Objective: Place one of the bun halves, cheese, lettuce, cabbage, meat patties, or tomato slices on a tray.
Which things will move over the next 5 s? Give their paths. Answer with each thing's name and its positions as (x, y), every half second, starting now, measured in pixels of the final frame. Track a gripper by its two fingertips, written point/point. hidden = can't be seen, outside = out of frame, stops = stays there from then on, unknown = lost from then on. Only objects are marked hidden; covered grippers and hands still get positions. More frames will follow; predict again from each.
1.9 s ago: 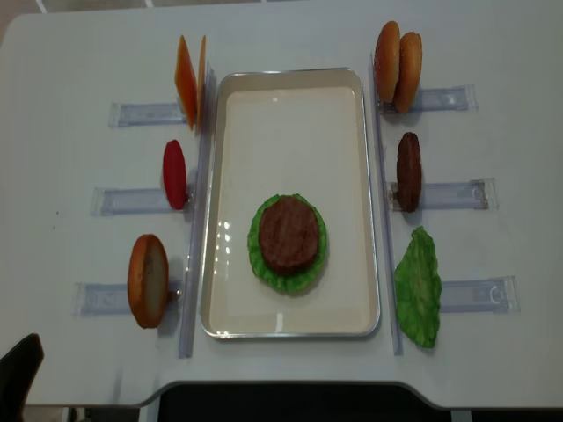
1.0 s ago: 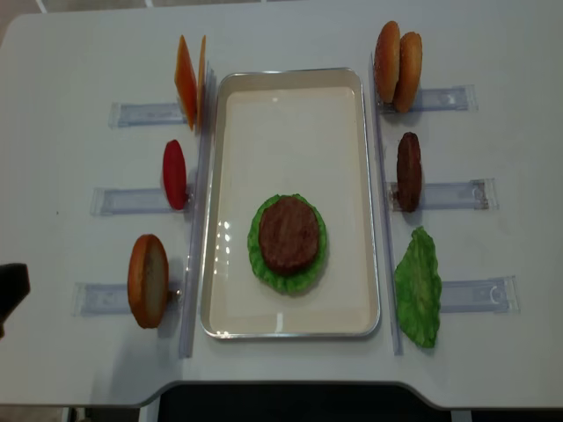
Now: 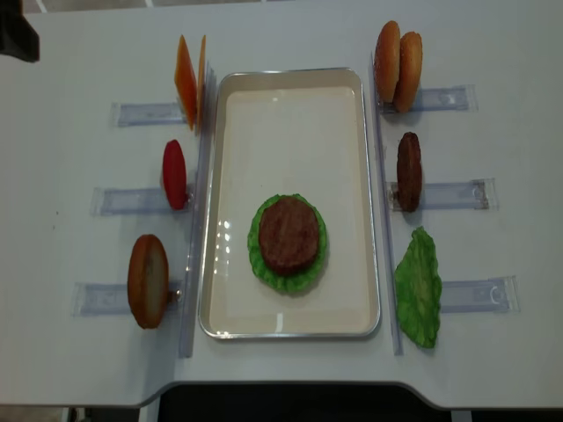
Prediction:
black gripper: (37, 58)/(0, 63) (68, 16)/(26, 23) (82, 11)/(42, 16) (89, 5)/(51, 9) (88, 11)/(50, 13) (118, 12)/(81, 12) (178, 22)/(142, 22) (214, 47)/(180, 46) (222, 64)/(190, 62) (225, 73)/(193, 71) (218, 78)/(194, 76)

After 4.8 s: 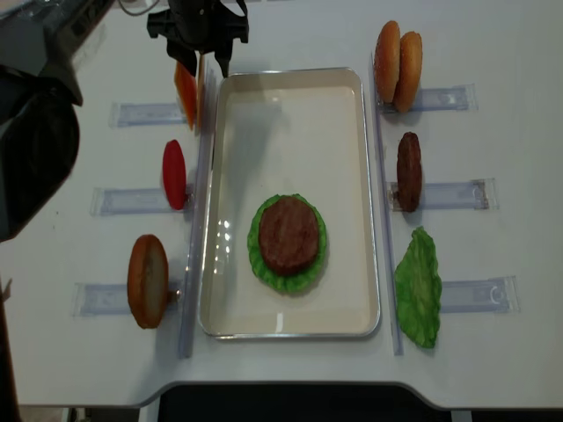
orange cheese slice: (201, 84) (198, 85) (199, 83) (210, 69) (205, 66) (202, 69) (227, 81) (253, 93) (267, 149) (281, 205) (298, 216)
black gripper: (225, 76)/(194, 75) (211, 79)/(194, 77) (202, 77)/(196, 75) (210, 62)/(204, 60) (204, 59)/(197, 58) (200, 62)/(194, 62) (224, 73)/(218, 73) (248, 83)/(242, 85) (261, 140)/(256, 143) (273, 198)/(268, 201) (291, 209)/(287, 214)

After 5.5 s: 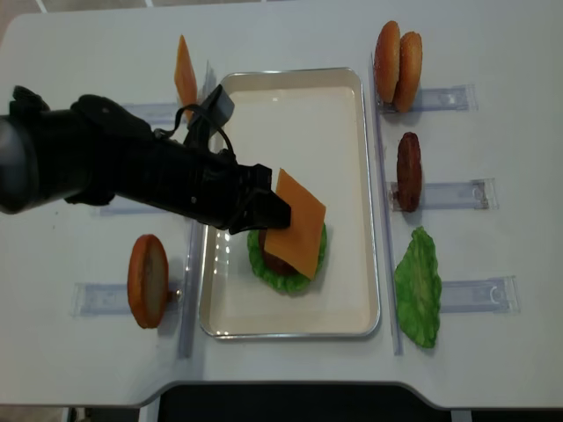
orange cheese slice: (295, 224) (293, 231) (290, 229) (289, 228) (288, 229) (287, 235) (287, 240) stops
black gripper: (289, 217)/(284, 222) (286, 224)/(282, 228) (282, 223)/(278, 228) (281, 222)/(276, 226) (281, 219)/(274, 229) (272, 214)/(261, 224) (253, 210)/(238, 218) (209, 207)/(185, 208) (165, 204)/(131, 198) (123, 192)/(83, 186) (72, 174)/(28, 175)

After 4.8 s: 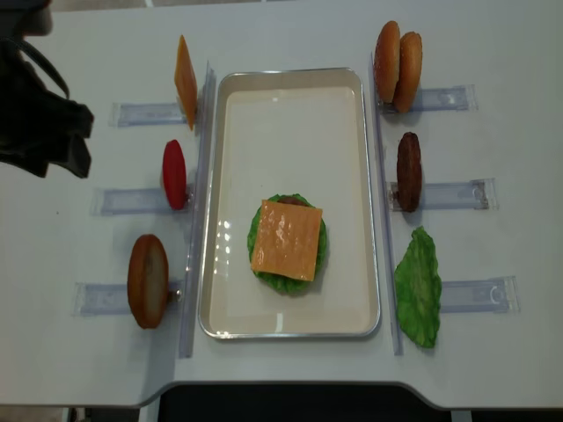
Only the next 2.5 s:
black gripper: (85, 177)/(43, 177) (52, 174)/(8, 176) (26, 251)/(4, 257) (2, 326)/(0, 335) (10, 344)/(0, 353) (15, 338)/(0, 348)

